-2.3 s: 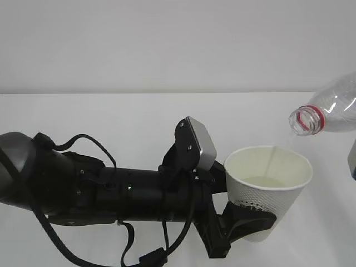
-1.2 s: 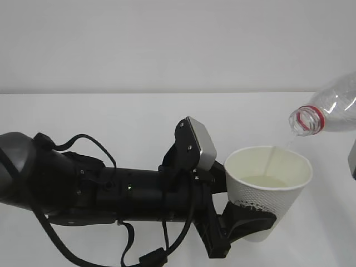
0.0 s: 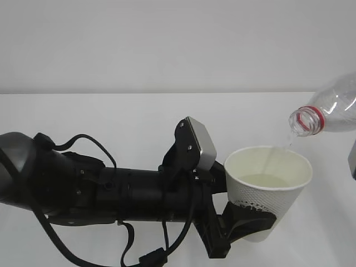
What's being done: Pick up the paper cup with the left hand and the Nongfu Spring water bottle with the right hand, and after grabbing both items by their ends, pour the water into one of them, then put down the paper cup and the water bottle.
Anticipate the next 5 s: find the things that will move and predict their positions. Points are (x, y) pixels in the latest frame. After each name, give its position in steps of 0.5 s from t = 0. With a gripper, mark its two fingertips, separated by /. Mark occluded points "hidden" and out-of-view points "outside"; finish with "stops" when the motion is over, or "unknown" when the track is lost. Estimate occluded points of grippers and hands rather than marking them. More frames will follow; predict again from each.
clear water bottle with red label: (333, 108) (333, 108) (333, 108) (333, 108) (333, 108) (333, 108) (333, 109) (333, 109) (333, 109) (333, 109) (336, 101)

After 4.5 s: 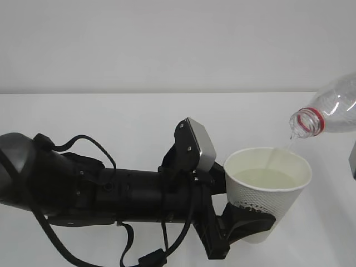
clear water bottle with red label: (333, 109) (336, 101) (339, 93) (341, 85) (347, 76) (353, 103) (348, 108) (345, 111) (342, 114) (339, 117) (338, 122)
robot's right gripper: outside outside outside outside (355, 96)/outside (351, 90)/outside (352, 84)/outside (343, 100)/outside (323, 117)/(353, 114) (314, 118)/(344, 115) (309, 129)/(337, 126)

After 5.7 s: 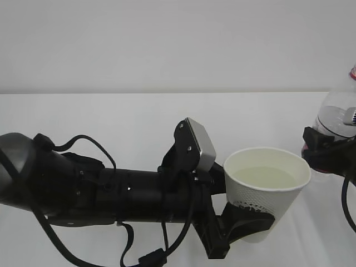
clear water bottle with red label: (335, 128) (335, 130) (333, 136) (330, 136) (326, 140) (325, 141) stops
robot's right gripper: (306, 138)/(334, 135) (305, 139)/(333, 136) (302, 150)/(329, 147) (298, 149)/(327, 147) (294, 147)/(328, 144) (294, 146)/(329, 143) (299, 167)/(334, 163) (308, 177)/(345, 172) (322, 166)/outside (336, 154)/outside (335, 145)/outside

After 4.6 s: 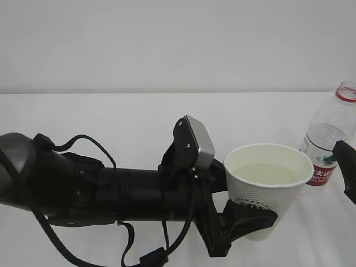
white paper cup: (267, 189) (265, 190) (261, 188) (261, 188) (255, 177) (248, 164) (227, 140) (194, 119) (170, 107) (132, 101) (104, 99)
robot's left gripper: (258, 191)/(276, 222) (255, 192)/(274, 223) (250, 191)/(269, 220) (250, 191)/(269, 220) (250, 189)/(269, 218) (243, 169)/(265, 190) (224, 147)/(245, 166) (191, 125)/(211, 137) (169, 113)/(188, 122) (137, 107)/(155, 114) (96, 107)/(115, 111)
robot's right gripper: (336, 154)/outside (334, 139)/outside (324, 109)/outside (322, 72)/outside (333, 69)/outside (336, 67)/outside (336, 67)/outside (333, 76)/outside (333, 76)/outside (333, 77)/outside (331, 82)/outside

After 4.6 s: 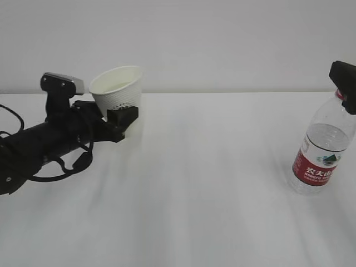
white paper cup: (118, 100) (98, 98) (79, 109) (72, 119) (76, 122) (77, 125) (78, 129) (80, 131) stops
robot's left gripper: (121, 107)/(140, 112) (95, 106)/(115, 110) (80, 117)/(101, 119) (69, 128)/(91, 130) (75, 130)/(95, 132) (78, 141)/(97, 143) (78, 136)/(100, 138) (77, 135)/(102, 138) (74, 136)/(103, 139) (71, 153)/(100, 154) (66, 162)/(95, 163)
robot's right gripper: (333, 77)/outside (331, 84)/outside (331, 84)/outside (330, 84)/outside (331, 84)/outside (331, 83)/outside (331, 83)/outside (331, 81)/outside (333, 76)/outside stops

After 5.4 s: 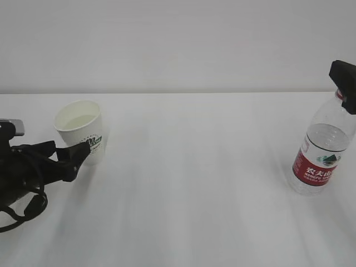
robot's left gripper: (62, 147)/(90, 148) (54, 119)/(81, 119) (45, 89)/(73, 91) (11, 55)/(41, 55) outside/(12, 46) outside outside outside stops
robot's right gripper: (333, 76)/outside (338, 59)/outside (341, 20)/outside (354, 0)/outside outside outside stops

